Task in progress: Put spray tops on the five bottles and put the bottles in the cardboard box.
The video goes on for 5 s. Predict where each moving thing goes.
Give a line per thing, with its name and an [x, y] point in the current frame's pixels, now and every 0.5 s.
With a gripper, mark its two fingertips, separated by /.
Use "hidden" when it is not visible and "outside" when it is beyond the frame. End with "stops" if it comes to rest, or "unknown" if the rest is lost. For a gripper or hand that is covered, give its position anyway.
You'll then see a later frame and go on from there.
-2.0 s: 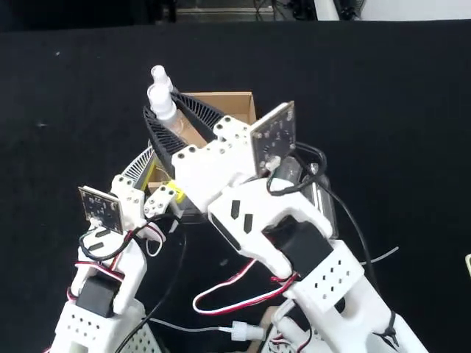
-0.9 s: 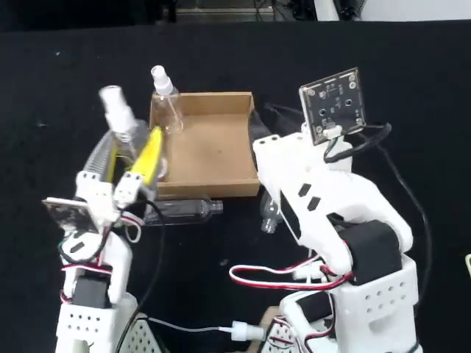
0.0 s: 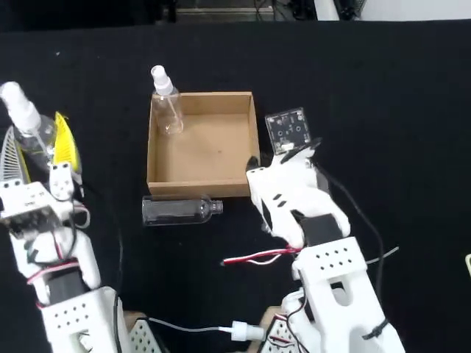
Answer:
clear bottle with spray top: [38, 132] [13, 124] [3, 151] [4, 173] [4, 174] [4, 170] hidden hidden hidden hidden hidden
left gripper: [12, 126]/[58, 113] [0, 118]/[30, 99] [0, 152]/[4, 128] [0, 175]/[1, 150] [0, 176]/[2, 151] [0, 172]/[3, 146] [0, 168]/[1, 143] [0, 168]/[0, 143] [0, 169]/[2, 145] [0, 171]/[1, 148] [18, 141]/[36, 122]

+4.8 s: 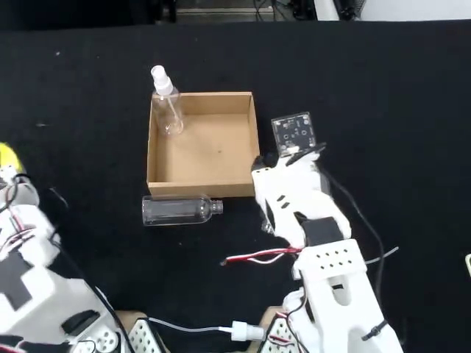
clear bottle with spray top: hidden [68, 115] [117, 112] [147, 110] [152, 113] [156, 118] stops
left gripper: [0, 166]/[0, 143] [45, 103]/[91, 90] [95, 99]/[141, 92] [127, 98]/[172, 94] [133, 101]/[176, 99] [139, 107]/[179, 106] [140, 108]/[179, 107] [140, 106]/[179, 104] [142, 106]/[180, 106] stops
right gripper: [258, 156]/[270, 153] [263, 154]/[274, 152] [266, 151]/[277, 149] stops

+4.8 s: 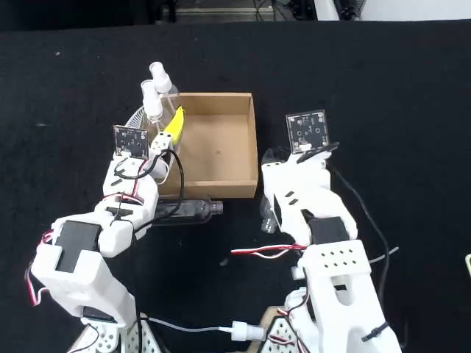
left gripper: [144, 106]/[181, 106] [145, 108]/[182, 108] [146, 110]/[182, 111] [146, 111]/[183, 112] [145, 108]/[184, 111] [144, 106]/[185, 110] [141, 111]/[183, 115] [137, 121]/[180, 124] [132, 135]/[175, 138] [129, 149]/[156, 150] [139, 154]/[157, 156]

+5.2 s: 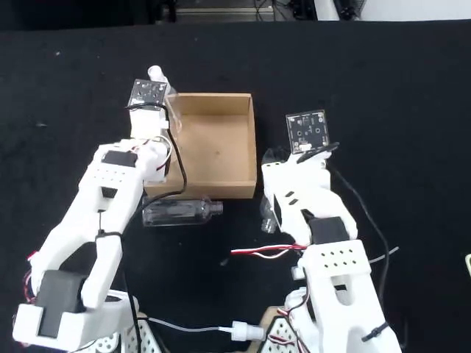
left gripper: [144, 154]/[160, 157] [148, 156]/[163, 159] [151, 158]/[166, 161] [147, 158]/[164, 160] [143, 176]/[163, 187] [152, 210]/[174, 239] [162, 211]/[183, 248] [169, 205]/[186, 244] [174, 199]/[188, 239] [175, 199]/[187, 237] [176, 199]/[187, 235]

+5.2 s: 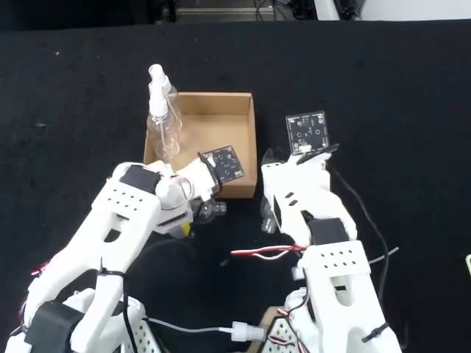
clear plastic bottle: [185, 212] [187, 222] [188, 228] [191, 230] [190, 230] [185, 238] [165, 252] [146, 254] [145, 254] [128, 228] [116, 223]
left gripper: [176, 199]/[188, 234] [175, 212]/[186, 245] [179, 218]/[191, 243] [188, 214]/[205, 240] [198, 207]/[216, 229] [194, 217]/[208, 240] [176, 231]/[188, 258] [155, 235]/[166, 264] [155, 235]/[167, 263] [134, 209]/[150, 231] [112, 205]/[139, 215]
right gripper: [269, 149]/[280, 148] [269, 149]/[280, 148] [269, 147]/[280, 146] [269, 147]/[280, 146] [269, 147]/[280, 146] [269, 147]/[280, 146] [269, 147]/[280, 146] [269, 147]/[280, 146] [269, 147]/[280, 146] [272, 154]/[283, 152] [275, 201]/[285, 192]

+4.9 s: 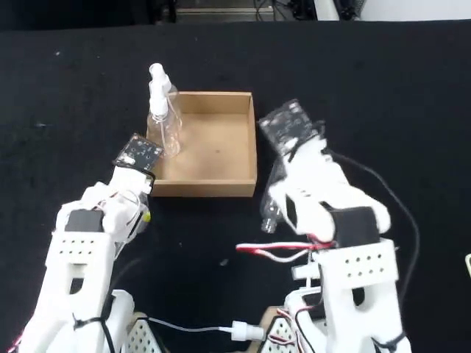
clear plastic bottle: [124, 224] [83, 219] [65, 218] [53, 220] [40, 222] [28, 224] stops
white spray top with tube: [221, 329] [221, 329] [221, 329] hidden hidden hidden hidden hidden hidden [231, 248] [264, 230]
left gripper: [122, 206]/[149, 218] [71, 203]/[102, 200] [47, 204]/[77, 194] [33, 208]/[60, 195] [20, 212]/[44, 196] [6, 215]/[28, 197] stops
right gripper: [283, 184]/[294, 176] [239, 268]/[249, 252] [224, 320]/[229, 298] [229, 326]/[233, 305] [233, 331]/[236, 313] [237, 337]/[240, 321] [231, 285]/[238, 270] [235, 265]/[242, 251] [246, 273]/[253, 260] [248, 262]/[256, 249] [277, 242]/[286, 229]

